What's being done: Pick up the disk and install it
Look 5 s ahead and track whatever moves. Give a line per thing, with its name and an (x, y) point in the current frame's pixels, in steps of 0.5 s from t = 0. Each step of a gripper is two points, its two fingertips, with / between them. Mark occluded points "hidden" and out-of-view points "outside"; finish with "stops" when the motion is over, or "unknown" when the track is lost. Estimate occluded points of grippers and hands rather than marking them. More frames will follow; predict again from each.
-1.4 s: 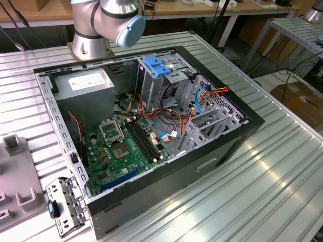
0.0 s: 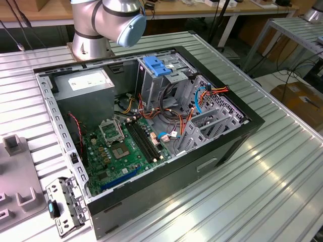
hard disk in blue caddy: hidden hidden hidden hidden (0, 86) (1, 82) (2, 76) (3, 69) (4, 62) (6, 56) (8, 50)

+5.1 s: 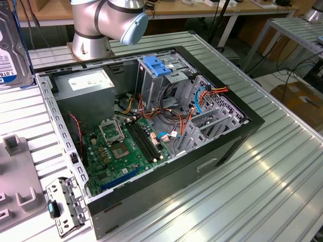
hard disk in blue caddy: (8, 49) (12, 45) (15, 45) (18, 47) (22, 49) (31, 49) (39, 48) (48, 48) (60, 47) (70, 46) (77, 46)
gripper: outside outside outside outside outside outside (7, 36)/(11, 45) (20, 35)/(24, 44) (34, 34)/(38, 43) (45, 33)/(49, 42) (55, 32)/(60, 41)

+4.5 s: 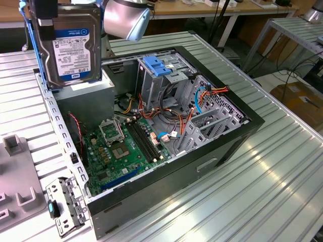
hard disk in blue caddy: (70, 46) (77, 46) (83, 47) (89, 49) (95, 50) (99, 51) (104, 53) (106, 54) (107, 54) (107, 54) (109, 56)
gripper: (45, 33)/(49, 42) (55, 32)/(60, 41) (59, 34)/(64, 43) (63, 37)/(68, 46) (74, 38)/(79, 46) (79, 39)/(84, 47) (84, 40)/(89, 49) (88, 41)/(93, 49) stops

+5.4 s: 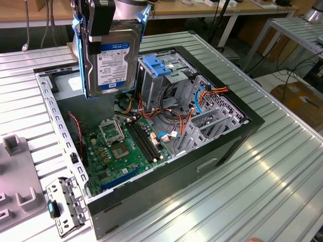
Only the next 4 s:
hard disk in blue caddy: (111, 59) (119, 61) (131, 61) (140, 60) (143, 61) (147, 65) (151, 68) (155, 69) (161, 68)
gripper: (91, 46)/(97, 55) (100, 50)/(105, 59) (114, 48)/(120, 56) (124, 46)/(130, 55) (126, 47)/(132, 56) (130, 53)/(137, 61) (134, 56)/(140, 66) (140, 57)/(147, 66) (146, 56)/(153, 64)

